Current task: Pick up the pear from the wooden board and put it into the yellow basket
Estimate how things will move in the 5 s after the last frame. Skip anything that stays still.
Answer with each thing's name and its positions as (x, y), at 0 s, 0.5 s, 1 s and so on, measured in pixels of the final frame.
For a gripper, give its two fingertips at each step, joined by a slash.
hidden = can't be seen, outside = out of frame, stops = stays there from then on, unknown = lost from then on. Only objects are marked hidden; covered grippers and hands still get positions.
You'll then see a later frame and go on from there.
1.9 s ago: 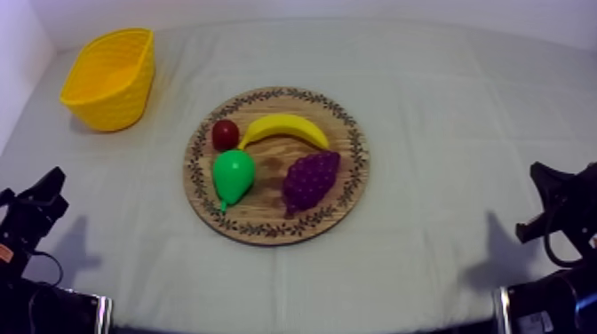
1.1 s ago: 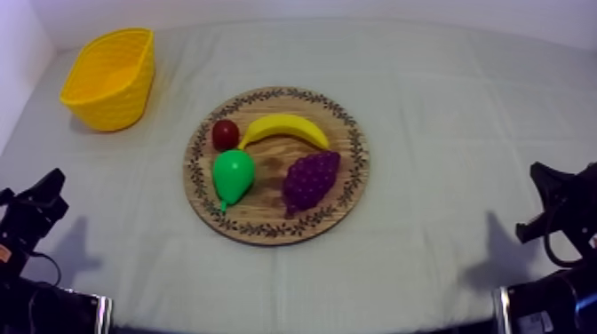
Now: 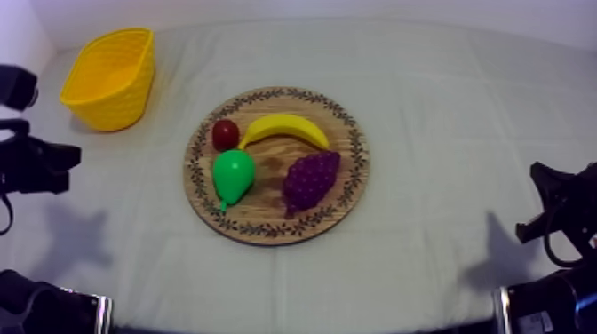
green toy pear: (233, 175) (233, 175) (233, 175) (233, 175) (233, 175) (233, 175) (233, 175) (233, 175) (232, 171) (228, 146) (224, 122)
robot's left gripper: (76, 163)/(77, 163) (116, 121)/(116, 121) (182, 74)/(182, 74) (202, 69)/(202, 69) (209, 66)/(210, 65) (190, 75)/(236, 68) (183, 87)/(247, 81) (185, 137)/(244, 141) (199, 164)/(253, 172) (210, 173)/(252, 181) (207, 166)/(248, 173)

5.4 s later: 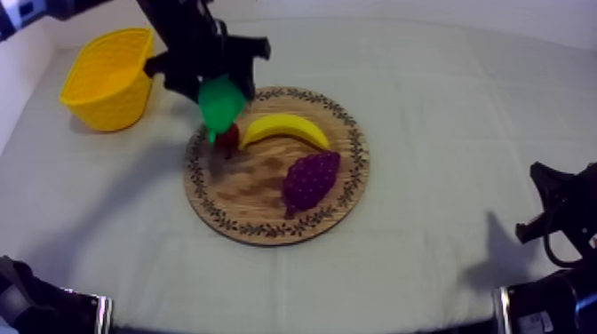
green toy pear: (221, 103) (191, 67) (162, 31) (124, 18) (84, 9) (96, 43) (101, 67) (119, 73) (129, 77) stops
robot's left gripper: (199, 104)/(245, 108) (186, 37)/(235, 31) (146, 38)/(190, 30) (91, 22)/(128, 13) (70, 19)/(103, 8) (84, 52)/(116, 43) (89, 76)/(121, 67) (84, 82)/(124, 69) (85, 82)/(127, 69) (73, 72)/(117, 57) (48, 64)/(86, 49)

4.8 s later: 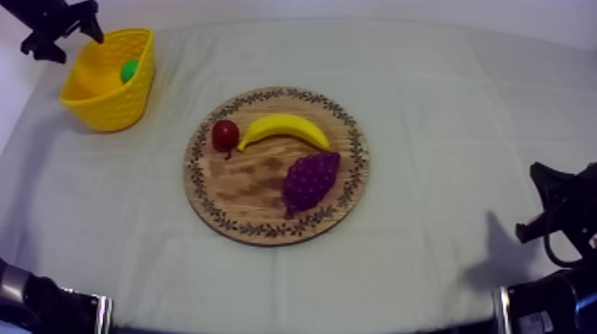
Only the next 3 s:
robot's left gripper: (60, 64)/(101, 49) (35, 70)/(66, 56) (22, 91)/(43, 81) (33, 124)/(35, 124) (46, 153)/(46, 153) (51, 174)/(51, 174) (54, 177)/(54, 177)

